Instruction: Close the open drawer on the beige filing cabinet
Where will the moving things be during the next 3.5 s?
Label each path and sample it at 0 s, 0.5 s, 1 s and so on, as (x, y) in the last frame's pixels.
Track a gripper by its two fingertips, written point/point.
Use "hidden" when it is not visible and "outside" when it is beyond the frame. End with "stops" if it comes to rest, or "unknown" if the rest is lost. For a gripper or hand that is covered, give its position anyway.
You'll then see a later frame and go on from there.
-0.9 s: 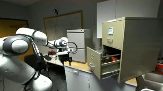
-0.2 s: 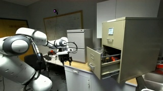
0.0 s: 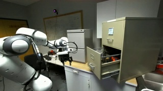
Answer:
beige filing cabinet drawer: (103, 62) (103, 62) (103, 62) (104, 62) (108, 61) (110, 60) (112, 60) (112, 59)
gripper: (70, 65)/(64, 66) (75, 60)/(70, 61) (82, 54)/(81, 54) (89, 53)/(89, 53) (98, 51)/(98, 51) (104, 49)/(104, 49) (107, 49)/(107, 49) (109, 51)/(109, 52)

